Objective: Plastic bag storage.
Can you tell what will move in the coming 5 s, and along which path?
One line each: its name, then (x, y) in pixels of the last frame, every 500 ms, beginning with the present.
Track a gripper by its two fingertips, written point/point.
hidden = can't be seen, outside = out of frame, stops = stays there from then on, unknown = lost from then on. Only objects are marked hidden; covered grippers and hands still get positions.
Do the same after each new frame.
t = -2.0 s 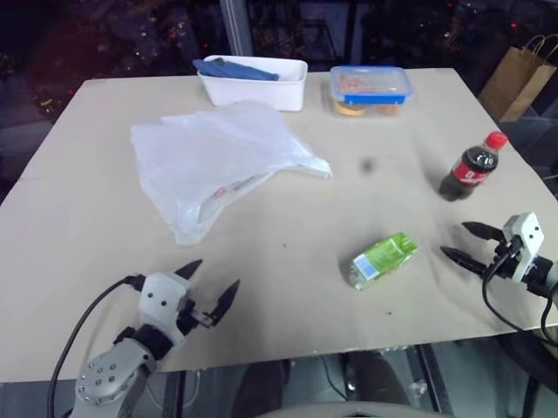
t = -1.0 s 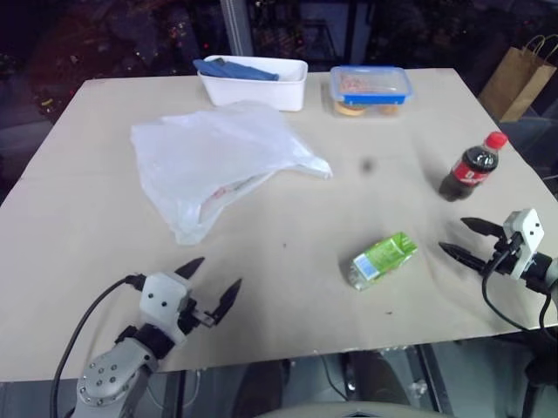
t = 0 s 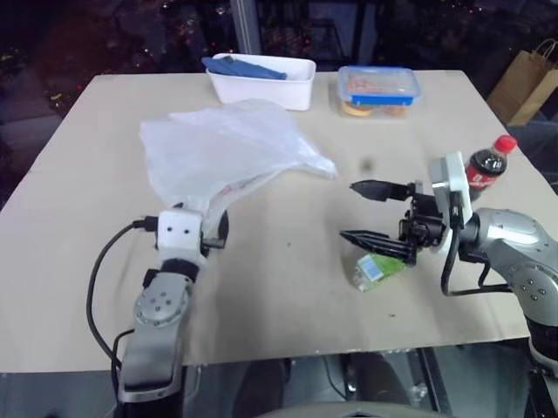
white plastic bag: (226, 158) (233, 155) (249, 150) (259, 152) (260, 152) (262, 153) (277, 162) (291, 171) (281, 168) (269, 164) (268, 163)
green drink carton: (386, 261) (386, 261) (385, 261) (390, 265) (391, 264) (391, 257) (390, 222) (388, 187) (350, 167) (307, 145) (281, 162)
left gripper: (182, 203)/(226, 209) (215, 202)/(233, 202) (256, 186)/(262, 185) (266, 188)/(272, 187) (266, 189)/(271, 187) (269, 188)/(274, 186) (279, 185)/(283, 185) (289, 183)/(292, 184) (291, 195)/(294, 196) (293, 208)/(296, 208) (259, 184)/(263, 185)
right gripper: (350, 185)/(339, 233) (386, 197)/(380, 244) (388, 212)/(403, 258) (378, 224)/(400, 270) (382, 235)/(400, 274) (387, 243)/(397, 266) (389, 209)/(391, 231) (391, 174)/(385, 197) (355, 153)/(349, 175) (315, 130)/(308, 151) (332, 142)/(324, 172)

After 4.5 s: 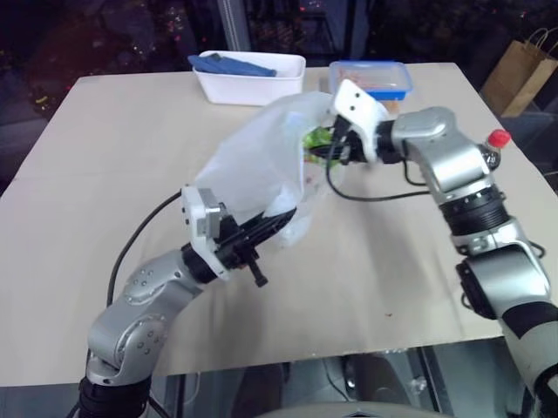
white plastic bag: (269, 164) (268, 163) (267, 162) (267, 162) (264, 161) (259, 160) (258, 157) (258, 155) (255, 168) (257, 171) (271, 176)
green drink carton: (307, 145) (281, 162) (255, 179) (250, 185) (249, 187) (248, 189) (255, 186) hidden (256, 192) stops
cola bottle: (472, 168) (472, 168) (472, 168) (466, 166) (456, 162) (424, 145) (297, 145) (270, 156) (287, 197) (304, 216) (307, 219)
left gripper: (293, 208)/(296, 208) (259, 184)/(263, 185) (225, 160)/(229, 161) (223, 165)/(226, 167) (230, 173)/(233, 174) (237, 179)/(241, 181) (235, 171)/(239, 173) (240, 165)/(244, 166) (244, 166)/(248, 168) (242, 171)/(246, 174) (248, 180)/(251, 182)
right gripper: (315, 130)/(308, 151) (332, 142)/(324, 172) (349, 155)/(339, 193) (386, 144)/(374, 175) (414, 143)/(403, 163) (415, 129)/(403, 138) (288, 123)/(276, 130) (251, 141)/(239, 151) (267, 148)/(243, 160) (303, 134)/(272, 153) (324, 186)/(315, 223)

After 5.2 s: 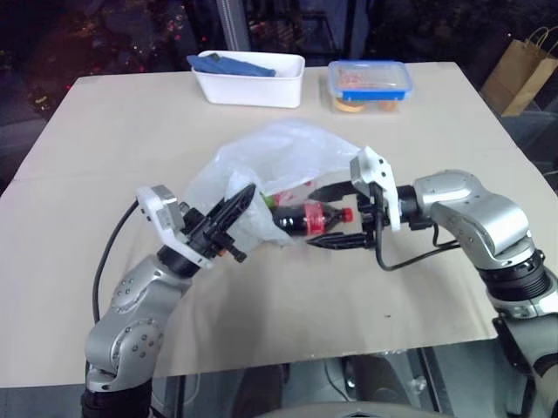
white plastic bag: (270, 177) (273, 181) (276, 186) (281, 189) (302, 190) (330, 183) (331, 161) (340, 106) (320, 154) (298, 177) (284, 178)
green drink carton: (255, 192) (253, 192) (252, 191) (254, 190) (263, 189) (282, 192) (296, 202) hidden hidden (307, 208) (306, 209)
cola bottle: (305, 219) (307, 219) (308, 220) (311, 222) (316, 233) (328, 230) (342, 192) (353, 170) hidden (346, 201) (349, 207)
left gripper: (252, 183)/(255, 185) (262, 209)/(266, 210) (272, 236)/(277, 236) (281, 253)/(285, 254) (287, 246)/(291, 247) (275, 192)/(279, 194) (238, 109)/(243, 111) (195, 17)/(201, 21) (182, 59)/(196, 65) (153, 150)/(183, 161) (163, 238)/(197, 251)
right gripper: (308, 196)/(305, 241) (332, 186)/(332, 219) (357, 176)/(359, 196) (387, 182)/(386, 185) (417, 189)/(416, 192) (448, 190)/(447, 194) (463, 148)/(461, 152) (513, 54)/(510, 58) (498, 93)/(488, 105) (469, 166)/(450, 182) (453, 212)/(434, 233)

